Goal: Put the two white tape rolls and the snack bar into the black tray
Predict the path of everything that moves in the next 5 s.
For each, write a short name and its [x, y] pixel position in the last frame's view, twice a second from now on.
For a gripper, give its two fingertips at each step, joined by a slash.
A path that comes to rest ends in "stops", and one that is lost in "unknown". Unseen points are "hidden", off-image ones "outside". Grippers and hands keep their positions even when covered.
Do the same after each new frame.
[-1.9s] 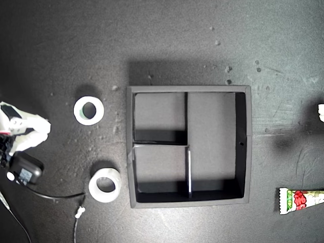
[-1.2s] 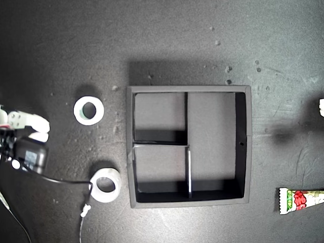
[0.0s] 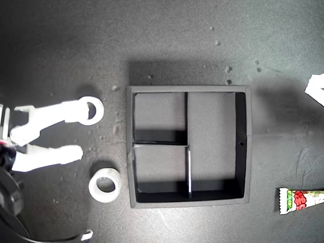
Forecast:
small white tape roll: [89, 110] [89, 110] [89, 110] [88, 109] [85, 106] [81, 105] [92, 118] [116, 143] [133, 159] [151, 174] [154, 175]
green wrapped snack bar: [314, 199] [314, 199] [314, 199] [314, 199] [314, 199] [314, 199] [314, 200] [315, 204] [312, 184] [310, 164] [312, 143]
left gripper: [88, 110]/[82, 152] [111, 112]/[88, 153] [99, 109]/[79, 149] [92, 106]/[75, 147] [90, 105]/[76, 134] [83, 105]/[77, 121] [93, 118]/[92, 137] [116, 143]/[114, 161] [135, 159]/[132, 176] [154, 176]/[149, 191] [157, 177]/[152, 192]
right gripper: [310, 80]/[306, 90] outside outside [285, 149]/[289, 156] [293, 154]/[299, 164] [303, 168]/[314, 186] [304, 178]/[317, 203] [304, 182]/[317, 210] [301, 168]/[315, 191] [297, 154]/[312, 172] [302, 130]/[310, 152]

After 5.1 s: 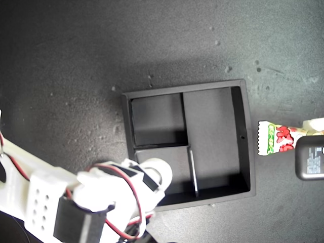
small white tape roll: [154, 175] [156, 183] [165, 179] stops
large white tape roll: hidden [105, 185] [105, 185] [105, 185] [105, 185] [105, 185] [105, 185] [104, 180] [108, 189] [92, 188] [112, 148]
green wrapped snack bar: [313, 139] [300, 133] [271, 122] [259, 124] [240, 135] [227, 141] [224, 139] [223, 139] [219, 137] [216, 136] [216, 136]
left gripper: [157, 177]/[152, 192] [158, 183]/[153, 198] [169, 179]/[160, 194] [166, 173]/[150, 192] [121, 161]/[101, 191] [98, 160]/[77, 192] [106, 175]/[91, 199] [106, 177]/[97, 195] [110, 187]/[102, 204] [95, 189]/[88, 206] [116, 148]/[108, 167]
right gripper: [303, 125]/[310, 148] [281, 124]/[298, 144] [245, 126]/[267, 140] [234, 130]/[255, 144] [215, 143]/[234, 157] [203, 150]/[222, 164] [203, 149]/[221, 161] [204, 149]/[221, 160] [189, 136]/[222, 157] [190, 99]/[233, 129] [224, 64]/[234, 104]

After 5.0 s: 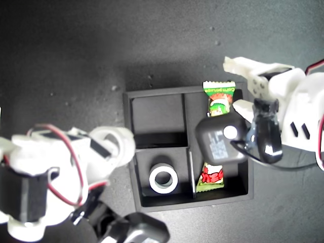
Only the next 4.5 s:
large white tape roll: [112, 148] [130, 124] [155, 119] [154, 115] [156, 112] stops
left gripper: [116, 148]/[108, 167] [134, 125]/[125, 143] [159, 120]/[148, 135] [162, 112]/[146, 132] [154, 107]/[137, 128] [103, 102]/[93, 124] [49, 107]/[45, 119] [46, 108]/[44, 119] [50, 113]/[48, 123] [51, 118]/[49, 127]
right gripper: [224, 64]/[234, 104] [291, 126]/[291, 141] outside outside [313, 131]/[313, 141] [302, 124]/[302, 132] [300, 114]/[300, 123] [304, 108]/[304, 117] [317, 106]/[317, 114] [320, 106]/[320, 114]

